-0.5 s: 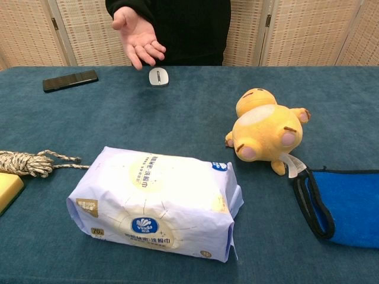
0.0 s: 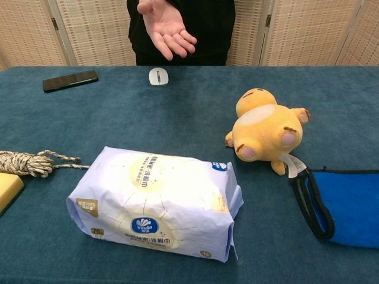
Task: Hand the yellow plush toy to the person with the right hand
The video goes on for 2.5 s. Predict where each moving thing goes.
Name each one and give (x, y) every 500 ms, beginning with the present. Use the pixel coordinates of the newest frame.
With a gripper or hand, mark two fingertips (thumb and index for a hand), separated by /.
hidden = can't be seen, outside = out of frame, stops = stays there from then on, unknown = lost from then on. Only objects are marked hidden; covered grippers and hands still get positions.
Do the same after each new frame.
yellow plush toy: (266, 128) (266, 128) (259, 89) (251, 14) (190, 14) (185, 21)
robot gripper: outside (267, 102)/(287, 150) (258, 68)/(275, 100) (259, 0)/(274, 5) (188, 0)/(198, 9) (205, 0)/(216, 26)
human hand: (140, 11)/(170, 59) (142, 10)/(173, 57) (144, 11)/(176, 57) (149, 14)/(181, 60) (154, 11)/(190, 58) (152, 8)/(181, 56)

